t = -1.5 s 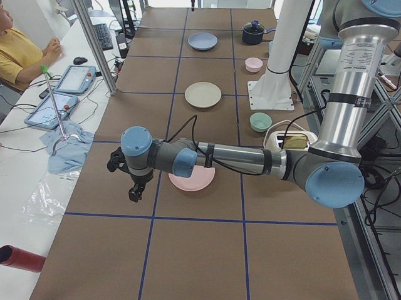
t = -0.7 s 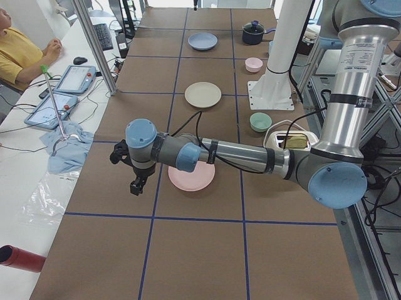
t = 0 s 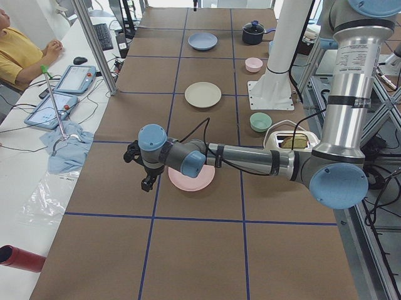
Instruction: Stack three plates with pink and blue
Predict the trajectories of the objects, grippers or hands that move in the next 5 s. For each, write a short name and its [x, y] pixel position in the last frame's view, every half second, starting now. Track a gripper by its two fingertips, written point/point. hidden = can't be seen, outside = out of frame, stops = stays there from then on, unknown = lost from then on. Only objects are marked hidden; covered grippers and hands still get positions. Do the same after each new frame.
pink plate: [192, 174] [192, 172] [192, 171] [192, 171] [192, 171] [191, 155] [191, 124] [192, 101] [198, 98] [203, 94] [203, 94]
left gripper: [145, 191]/[149, 189] [153, 193]/[157, 191] [161, 195]/[164, 193] [166, 196]/[170, 193] [172, 197]/[176, 194] [175, 178]/[179, 175] [177, 140]/[179, 138] [180, 113]/[182, 110] [188, 109]/[190, 106] [197, 106]/[198, 102] [196, 105]/[198, 102]
right gripper: [195, 11]/[195, 10] [195, 12]/[196, 11] [196, 13]/[197, 12] [197, 13]/[198, 12] [197, 14]/[198, 12] [197, 15]/[198, 14] [197, 17]/[198, 15] [198, 19]/[198, 18] [199, 22]/[200, 20] [200, 25]/[202, 23] [200, 30]/[202, 28]

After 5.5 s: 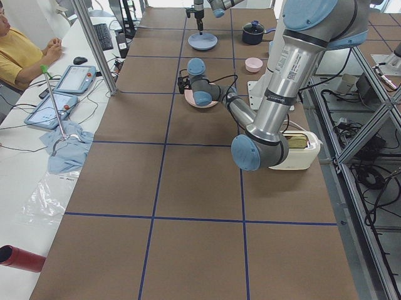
blue plate: [202, 41] [202, 42] [202, 43] [197, 44] [197, 55] [201, 71] [205, 86] [204, 90] stops
left gripper: [195, 104]/[197, 101] [195, 104]/[197, 100] [195, 104]/[197, 100] [189, 109]/[192, 106] [187, 110]/[190, 107] [185, 110]/[188, 107] [184, 111]/[187, 108] [184, 116]/[187, 113] [178, 136]/[182, 133] [165, 175]/[169, 172] [153, 214]/[157, 211]
right gripper: [200, 35]/[202, 33] [200, 35]/[201, 33] [199, 36]/[200, 34] [197, 37]/[198, 36] [200, 48]/[200, 46] [204, 64]/[205, 62] [207, 76]/[209, 74] [201, 65]/[203, 64] [197, 59]/[199, 58] outside outside

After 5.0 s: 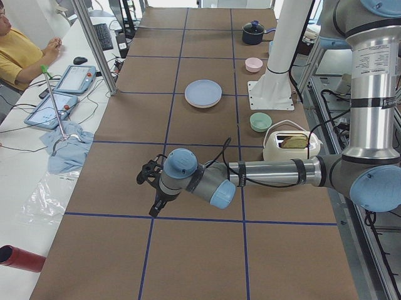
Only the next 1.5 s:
left gripper: [152, 217]/[156, 214] [150, 212]/[154, 210] [148, 208]/[152, 205] [147, 206]/[151, 203]

